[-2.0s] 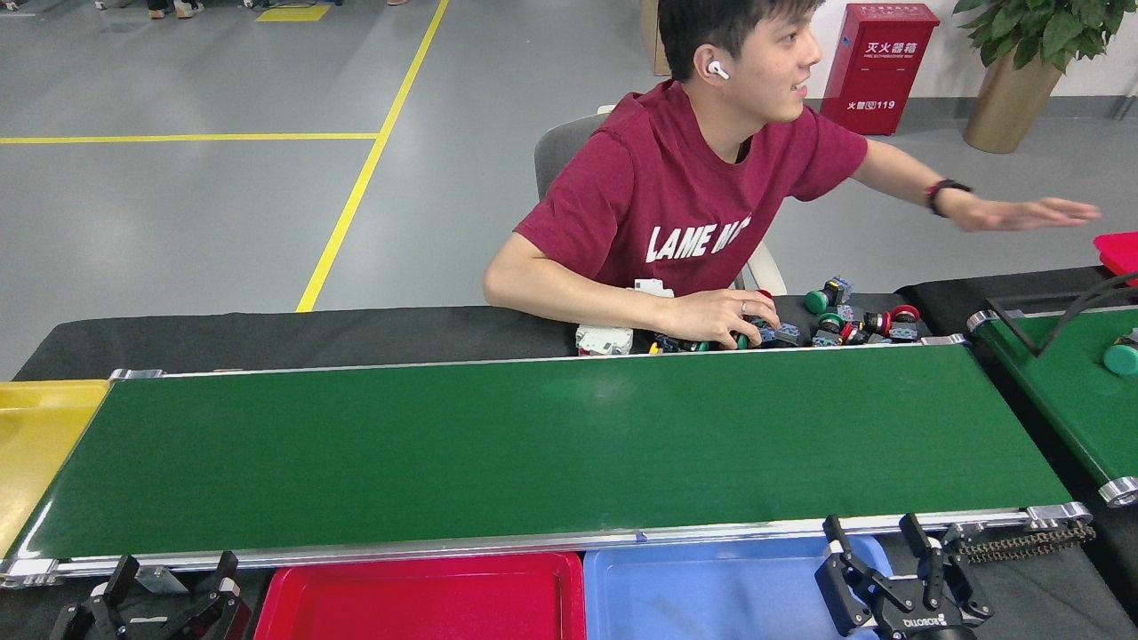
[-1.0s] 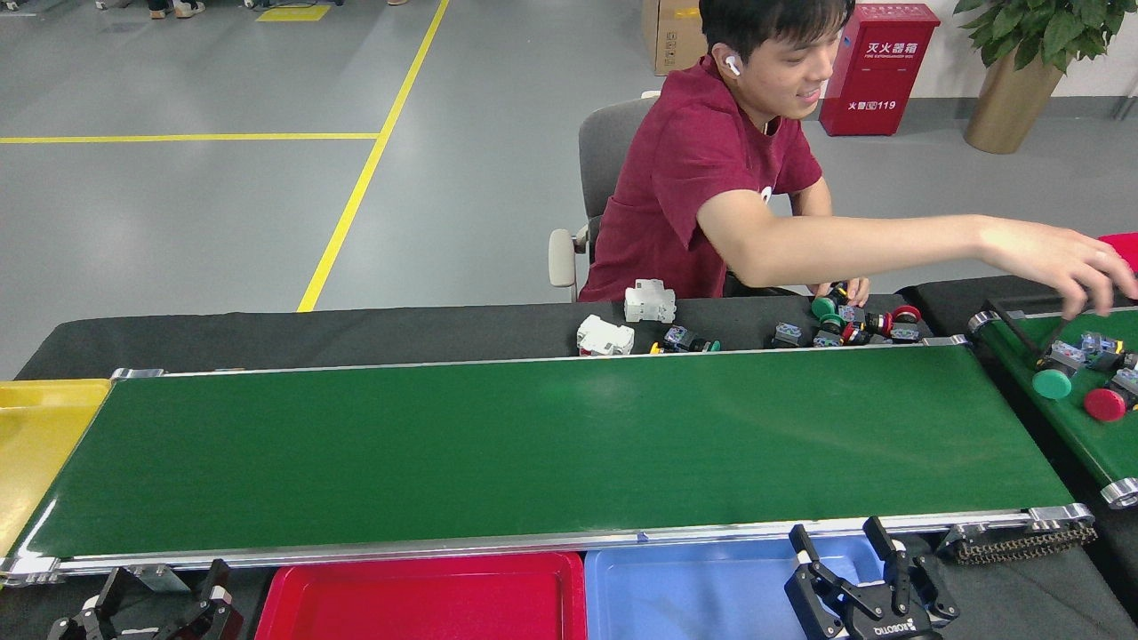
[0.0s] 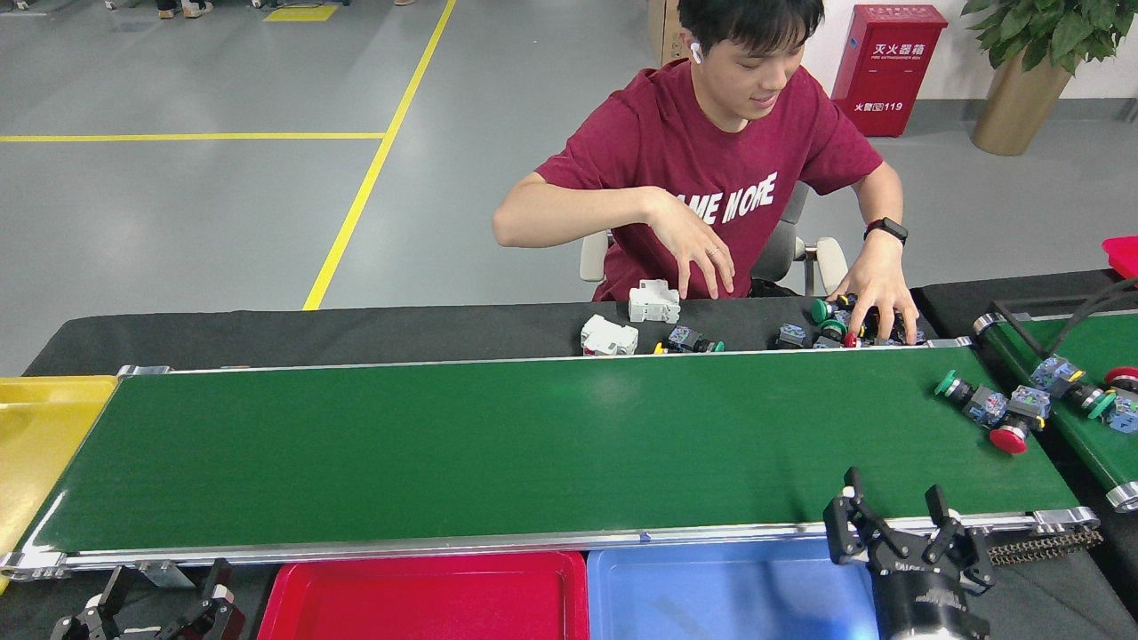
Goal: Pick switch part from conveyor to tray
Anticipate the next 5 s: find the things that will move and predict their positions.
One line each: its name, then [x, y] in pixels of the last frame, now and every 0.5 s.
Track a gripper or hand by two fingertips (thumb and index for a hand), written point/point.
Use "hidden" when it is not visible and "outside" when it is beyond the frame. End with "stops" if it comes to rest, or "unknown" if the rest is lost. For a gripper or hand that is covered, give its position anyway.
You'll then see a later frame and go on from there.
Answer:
green push-button switch: [971, 398] [937, 397] [906, 391] [897, 394] [880, 404] [843, 404] [808, 406] [773, 408] [737, 409] [691, 407] [644, 407]
red push-button switch: [1019, 420] [994, 427] [976, 417] [954, 410] [921, 404] [854, 400] [663, 505] [544, 603] [533, 623] [523, 624] [516, 625]
green push-button switch: [1072, 386] [978, 390] [944, 382] [916, 371] [889, 368] [852, 369] [816, 370] [783, 371] [746, 371] [699, 369] [652, 369]
red push-button switch: [1124, 400] [1073, 404] [1005, 407] [984, 404] [959, 394] [921, 388] [885, 388] [852, 389] [815, 389] [769, 387] [721, 385]
red push-button switch with yellow collar: [861, 329] [939, 277] [1123, 405] [1081, 405] [998, 406] [958, 407] [921, 409] [886, 410] [849, 410] [801, 407] [753, 404]
green push-button switch: [836, 308] [903, 278] [1091, 384] [1037, 391] [994, 379] [962, 380] [929, 382] [896, 383] [862, 383] [815, 380] [767, 378]
red push-button switch with black body: [909, 327] [960, 286] [1130, 368] [1108, 373] [1068, 387] [1011, 412] [969, 422] [934, 424] [897, 424] [848, 420] [799, 417]
white circuit breaker with red switches: [654, 302] [651, 304] [675, 295] [825, 228] hidden [1101, 386] [1073, 389] [1016, 406] [966, 416] [917, 410] [867, 405]
white circuit breaker: [608, 338] [608, 338] [609, 338] [612, 338] [612, 338] [612, 338] [644, 318] [677, 310] [682, 313] [671, 311] [656, 308]
green push-button switch: [829, 334] [827, 334] [827, 334] [830, 334] [830, 334] [830, 334] [830, 334] [830, 334] [880, 323] [934, 287] [1036, 358]
red push-button switch: [868, 341] [868, 341] [868, 341] [871, 341] [871, 341] [871, 341] [871, 341] [871, 341] [892, 319] [953, 259] [1073, 334]
green push-button switch: [693, 341] [693, 341] [694, 341] [697, 341] [697, 341] [697, 341] [697, 341] [696, 341] [693, 341] [681, 337] [667, 336]
yellow push-button switch: [669, 350] [669, 350] [669, 350] [672, 350] [672, 350] [672, 350] [672, 350] [672, 350] [670, 350] [657, 348] [644, 345]
yellow push-button switch: [791, 338] [791, 338] [792, 338] [795, 338] [795, 338] [795, 338] [795, 338] [795, 338] [803, 336] [818, 330] [797, 323]
hand on the left: [708, 276]/[731, 290] [675, 305]/[702, 312] [693, 291]/[720, 293] [822, 222]/[848, 206] outside [629, 306]/[658, 304] [649, 306]/[668, 313] [772, 323]/[797, 334] [852, 318]/[879, 321] [926, 277]/[953, 265] [993, 311]/[1017, 321]
hand on the right: [830, 297]/[852, 338] [910, 268]/[942, 273] [1044, 335]/[1087, 332] [764, 268]/[778, 282] [739, 290]/[747, 304] [719, 281]/[713, 299] [722, 284]/[714, 300] [742, 289]/[737, 304] [772, 284]/[774, 309] [774, 284]/[778, 306] [751, 284]/[757, 306]
robot's left gripper: [132, 570]/[223, 563] [133, 571]/[224, 565] [142, 569]/[232, 566] [142, 569]/[232, 566] [142, 569]/[232, 566] [137, 570]/[227, 566] [136, 570]/[226, 566] [128, 561]/[220, 561] [309, 455]/[381, 491] [573, 447]/[636, 497] [526, 418]/[590, 454]
robot's right gripper: [931, 483]/[857, 467] [966, 455]/[896, 432] [992, 431]/[921, 406] [993, 436]/[924, 411] [937, 414]/[936, 413] [919, 382]/[917, 382] [643, 501]/[640, 503] [606, 548]/[552, 612] [857, 449]/[786, 451] [944, 523]/[862, 516] [873, 519]/[796, 525]

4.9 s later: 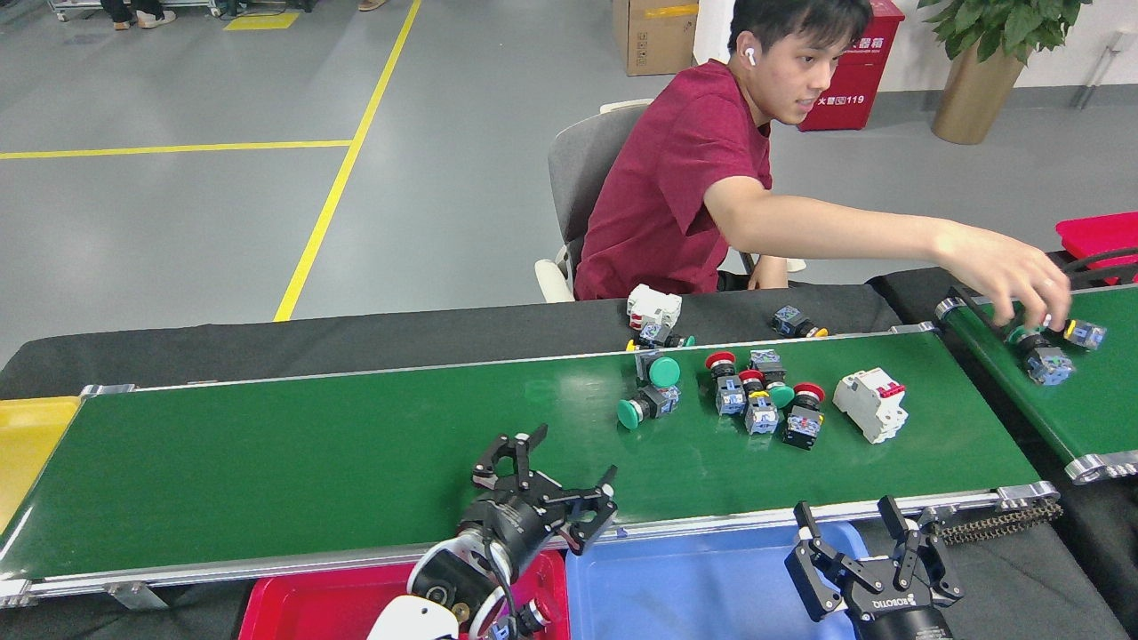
green push-button switch: [649, 407] [623, 409] [600, 411] [568, 411] [540, 414] [525, 455] [470, 563] [424, 609] [411, 604] stops
red push-button switch: [514, 626] [523, 624] [530, 622] [534, 618] [536, 616] [536, 616] [553, 626] hidden hidden hidden hidden
green push-button switch: [656, 368] [633, 373] [611, 375] [581, 376] [552, 378] [518, 389] [484, 398] [450, 399] [406, 403] [364, 407] [333, 407]
red push-button switch: [725, 384] [702, 388] [680, 391] [643, 390] [613, 389] [579, 390] [544, 392] [511, 394] [467, 398] [424, 402] [392, 402]
red push-button switch with yellow collar: [757, 404] [732, 407] [710, 411] [674, 403] [642, 396] [606, 394] [572, 396] [539, 397] [495, 400] [452, 404] [421, 403]
green push-button switch: [772, 377] [748, 382] [728, 386] [698, 385] [669, 383] [634, 383] [600, 385] [568, 387] [525, 390] [483, 392] [451, 393]
red push-button switch with black body: [804, 416] [780, 421] [756, 427] [726, 423] [704, 418] [677, 454] [571, 557] [496, 611] [482, 614] stops
white circuit breaker with red switches: [871, 404] [848, 411] [826, 418] [794, 415] [758, 399] [717, 391] [682, 395] [650, 397] [607, 398] [564, 399] [532, 400]
white circuit breaker: [654, 308] [664, 309] [677, 315] [784, 286] [977, 316] [1076, 364] [1064, 385] [1039, 400] [990, 406] [947, 406] [915, 410]
green push-button switch: [1038, 356] [1023, 370] [965, 384] [939, 389] [911, 392] [876, 394] [842, 397] [810, 398] [766, 397] [723, 397] [689, 399]
red push-button switch: [1074, 332] [1069, 342] [1074, 364] [1056, 382] [991, 405] [921, 423] [885, 428] [853, 429] [809, 428] [765, 428] [732, 429]
green push-button switch: [665, 336] [674, 336] [689, 339] [819, 298] hidden [1088, 420] [1046, 450] [993, 474] [947, 471] [901, 468] [866, 470]
yellow push-button switch: [642, 345] [651, 346] [673, 331] [799, 286] hidden [1088, 370] [1059, 373] [979, 391] [903, 400] [860, 397] [828, 400]
yellow push-button switch: [798, 325] [791, 315] hidden hidden hidden hidden [706, 336] [941, 333] [1128, 331] [1104, 335] [1072, 343]
hand on the left: [1040, 311]/[1065, 322] [791, 312]/[810, 319] [696, 287]/[699, 330] [801, 275]/[820, 286] [995, 313]/[1021, 329] [922, 318]/[941, 342] [733, 316]/[749, 329] [935, 317]/[955, 321] [936, 277]/[959, 282] [667, 267]/[675, 285] [580, 289]/[573, 307]
hand on the right: [750, 284]/[756, 306] [756, 285]/[761, 306] [761, 291]/[766, 311] [766, 292]/[770, 311] [774, 293]/[778, 312] [777, 292]/[780, 312] [777, 293]/[781, 312] [781, 293]/[784, 313] [775, 291]/[778, 311] [759, 290]/[762, 309] [749, 292]/[753, 310]
robot's left gripper: [539, 428]/[603, 466] [506, 437]/[565, 485] [528, 392]/[587, 433] [528, 395]/[585, 433] [522, 399]/[565, 422] [530, 419]/[533, 421] [442, 574]/[492, 638] [281, 574]/[353, 595] [235, 560]/[315, 570] [335, 425]/[406, 433] [305, 421]/[369, 421]
robot's right gripper: [879, 502]/[801, 508] [884, 541]/[804, 547] [841, 515]/[763, 518] [768, 431]/[698, 435] [703, 401]/[690, 402] [674, 415]/[661, 419] [607, 518]/[563, 575] [658, 474]/[611, 519] [870, 483]/[815, 496] [887, 534]/[815, 533] [798, 467]/[726, 471]

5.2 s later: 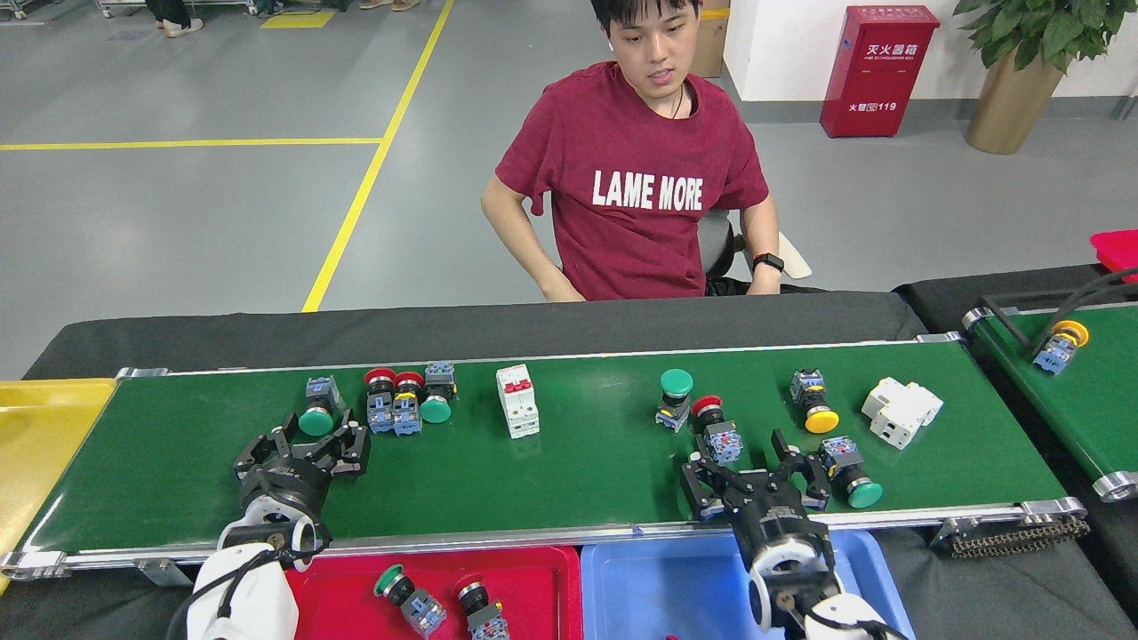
green push-button switch: [320, 405] [290, 401] [316, 484] [356, 624] hidden hidden hidden hidden [345, 636] hidden hidden
red push-button switch: [379, 400] [351, 398] [319, 399] [291, 401] [248, 406] [198, 413] [169, 407] [138, 398] [116, 394] [52, 427] [31, 439]
red push-button switch with yellow collar: [407, 402] [378, 402] [347, 404] [321, 404] [276, 409] [226, 416] [196, 418] [185, 402] [221, 378] [282, 491] [316, 566]
green push-button switch: [437, 393] [408, 391] [379, 393] [353, 395] [310, 398] [263, 403] [231, 400] [218, 377] [245, 358] [248, 336] [242, 335]
white circuit breaker with red switches: [517, 400] [486, 400] [455, 402] [426, 404] [383, 407] [335, 412] [302, 412] [278, 408] [273, 395] [257, 399] [221, 406]
white circuit breaker: [902, 412] [872, 414] [843, 418] [817, 420] [776, 419] [727, 418] [694, 420] [668, 406] [663, 383] [743, 497] [829, 598]
green push-button switch: [674, 400] [643, 402] [612, 404] [584, 406] [542, 408] [494, 411] [461, 414] [426, 414] [397, 413] [356, 417] [315, 423]
red push-button switch: [717, 430] [695, 412] [650, 477] [553, 580] hidden hidden hidden hidden hidden hidden hidden
green push-button switch: [850, 471] [815, 475] [784, 478] [756, 482] [710, 482] [661, 482] [624, 484] [584, 482] [552, 483] [511, 488] [468, 495]
yellow push-button switch: [814, 402] [783, 404] [756, 406] [729, 408] [687, 409] [640, 407] [606, 409] [572, 409] [544, 410] [505, 414] [466, 418]
yellow push-button switch: [1060, 347] [1051, 370] [989, 371] [957, 368] [917, 367] [870, 365] [839, 366] [808, 369] [784, 371] [749, 372] [714, 373]
robot's left gripper: [317, 411]/[334, 410] [292, 394]/[299, 392] [335, 497]/[348, 503] [282, 574]/[347, 615] [153, 539]/[240, 539] [168, 440]/[245, 439] [162, 427]/[238, 417] [179, 406]/[194, 403] [213, 381]/[220, 380] [271, 506]/[279, 509] [256, 584]/[318, 631]
robot's right gripper: [768, 432]/[699, 438] [697, 398]/[688, 399] [640, 479]/[627, 489] [562, 544]/[516, 605] [779, 444]/[716, 462] [867, 527]/[793, 531] [819, 475]/[748, 482] [701, 410]/[637, 419] [677, 392]/[660, 395] [740, 487]/[721, 501] [884, 601]/outside

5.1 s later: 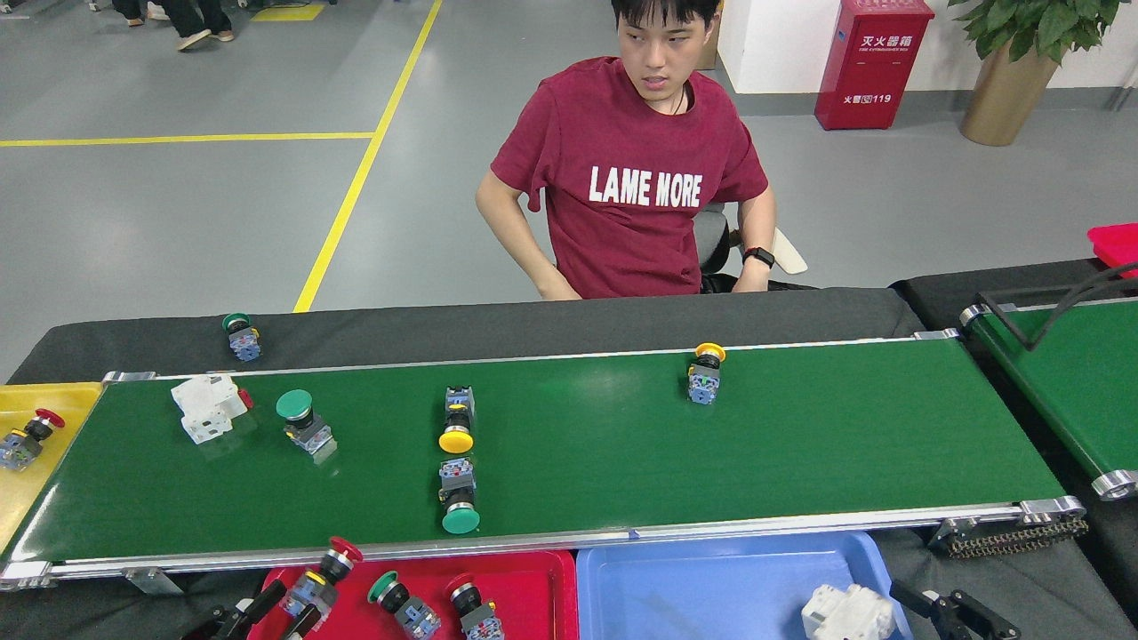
red push-button switch: [28, 441] [40, 433] [43, 432] [21, 447] [7, 453] [4, 448] [6, 448] [4, 450] hidden hidden hidden
red push-button switch with yellow collar: [322, 580] [338, 608] [339, 608] [327, 614] [324, 616] [331, 614] [339, 615] [342, 614] [340, 615] stops
white circuit breaker with red switches: [212, 407] [184, 403] [153, 402] [98, 415] [53, 428] [35, 437] [38, 436] [32, 440] [28, 441] [25, 443] [18, 447]
white circuit breaker: [848, 619] [838, 622] [834, 621] [822, 615] [820, 613] [828, 618] [830, 620] [828, 617] [825, 619] [822, 617] [818, 612]
green push-button switch: [306, 425] [277, 423] [241, 422] [188, 433] [179, 458] [241, 524] [327, 636] hidden hidden hidden hidden
green push-button switch: [459, 496] [426, 496] [385, 497] [332, 504] [292, 508] [283, 520] [303, 576] [288, 604] [283, 606] stops
yellow push-button switch: [457, 420] [428, 419] [392, 420] [342, 427] [302, 431] [274, 430] [241, 431] [199, 435] [158, 439] [119, 442] [104, 435]
yellow push-button switch: [706, 373] [679, 377] [645, 379] [598, 379] [560, 381] [534, 383] [503, 386] [464, 388] [425, 391] [389, 394] [350, 397]
hand on the left: [580, 299]/[569, 315] [587, 299]/[577, 315] [590, 299]/[580, 315] [575, 299]/[565, 315] [572, 300]/[561, 316] [580, 299]/[570, 315] [582, 299]/[572, 315] [579, 299]/[568, 315] [575, 299]/[564, 315] [555, 301]/[544, 317] [413, 300]/[385, 303]
hand on the right: [733, 290]/[736, 309] [740, 292]/[744, 309] [744, 294]/[747, 311] [727, 291]/[731, 309] [725, 290]/[728, 308] [734, 292]/[737, 310] [737, 293]/[740, 311] [731, 292]/[735, 309] [726, 292]/[730, 309] [709, 292]/[713, 309] [663, 293]/[668, 311]
robot's left gripper: [257, 585]/[320, 630] [132, 583]/[219, 582] [142, 477]/[223, 475] [155, 446]/[226, 441] [172, 432]/[176, 431] [265, 537]/[274, 542] [310, 615]/outside [141, 576]/[227, 577] [50, 509]/[137, 502] [81, 460]/[158, 450] [91, 451]/[104, 449]
robot's right gripper: [890, 589]/outside [907, 463]/[844, 483] [866, 520]/[785, 521] [879, 525]/[798, 529] [922, 501]/[838, 499] [935, 535]/[851, 524] [932, 528]/[848, 518] [919, 516]/[837, 510] [924, 497]/[841, 495] [923, 490]/[839, 488] [906, 476]/[824, 476]

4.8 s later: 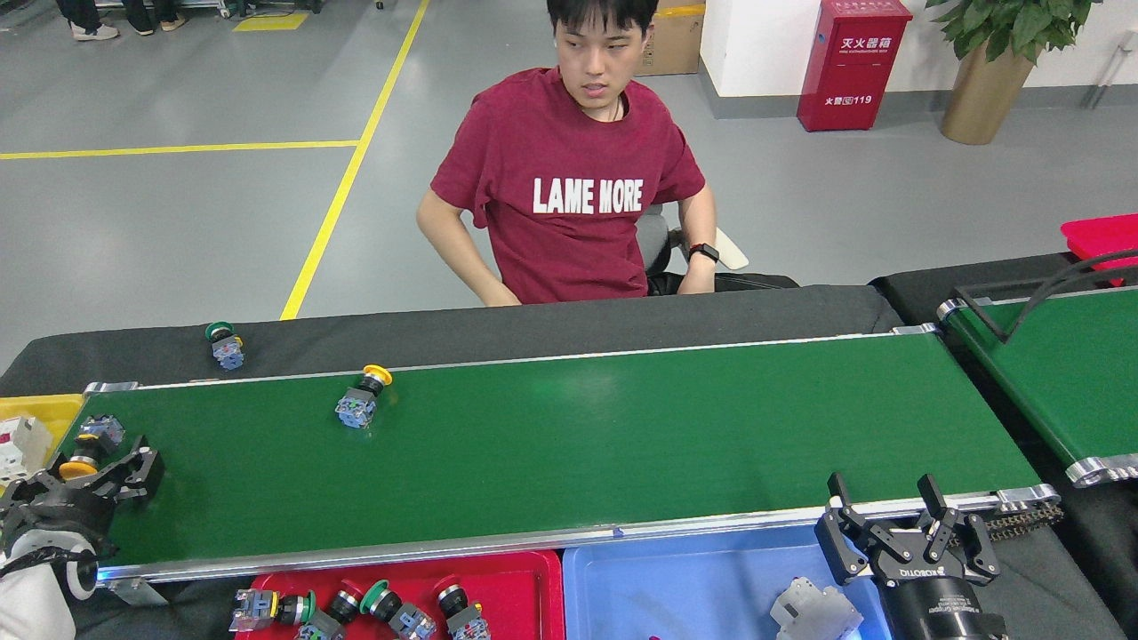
green push-button switch: [398, 613] [402, 612] [409, 610] [408, 611] [407, 612] [401, 613] [385, 620] [377, 623] [387, 619] [409, 610] [429, 603]
red push-button switch with yellow collar: [331, 617] [336, 615] [343, 612] [340, 613] [340, 613] [334, 616] [318, 624] [311, 628] [321, 623] [343, 613] [363, 603]
green push-button switch: [224, 345] [227, 345] [155, 300] [35, 392] hidden hidden hidden hidden hidden [610, 240] [903, 325]
white circuit breaker with red switches: [16, 448] [21, 446] [33, 438] [30, 443] [16, 449] hidden hidden hidden [72, 238] [590, 238] [891, 293]
white circuit breaker: [816, 612] [820, 613] [827, 619] [825, 619] [825, 619] [818, 614] [798, 605] [787, 602] [799, 606] [827, 617] [848, 629]
green push-button switch: [274, 610] [277, 606] [286, 603] [283, 604] [283, 604] [276, 608] [257, 620] [247, 627] [258, 620] [289, 603] [311, 587]
yellow push-button switch: [91, 446] [121, 421] hidden hidden hidden hidden hidden hidden hidden hidden hidden
yellow push-button switch: [363, 396] [332, 398] [303, 396] [265, 401] [230, 403] [187, 409] [132, 424] [124, 420] [206, 410] [402, 547] [533, 619]
hand on the left: [521, 304]/[510, 320] [270, 296]/[217, 281] [149, 299]/[113, 300] [49, 394]/[22, 379] [30, 444]/[0, 413] outside outside outside [78, 241]/[77, 222] [599, 235]/[624, 226] [894, 304]/[919, 327]
hand on the right: [679, 292]/[683, 309] [642, 295]/[647, 313] [611, 297]/[618, 315] [603, 298]/[610, 316] [601, 299]/[608, 316] [593, 299]/[600, 316] [569, 300]/[576, 317] [555, 300]/[562, 318] [568, 298]/[575, 318] [597, 297]/[605, 315] outside
robot's left gripper: [86, 449]/[125, 441] [132, 420]/[139, 419] outside [179, 570]/[258, 592] [108, 522]/[194, 523] [133, 421]/[206, 423] [91, 438]/[157, 430] [117, 437]/[129, 435] [185, 392]/[192, 392] [375, 570]/[390, 588] [393, 570]/[445, 638]
robot's right gripper: [920, 479]/[837, 477] [904, 480]/[822, 481] [903, 485]/[821, 487] [903, 486]/[821, 488] [904, 492]/[822, 493] [904, 491]/[822, 492] [885, 488]/[805, 494] [859, 476]/[781, 486] [858, 482]/[781, 492] [913, 503]/[832, 505] [953, 523]/[869, 520]

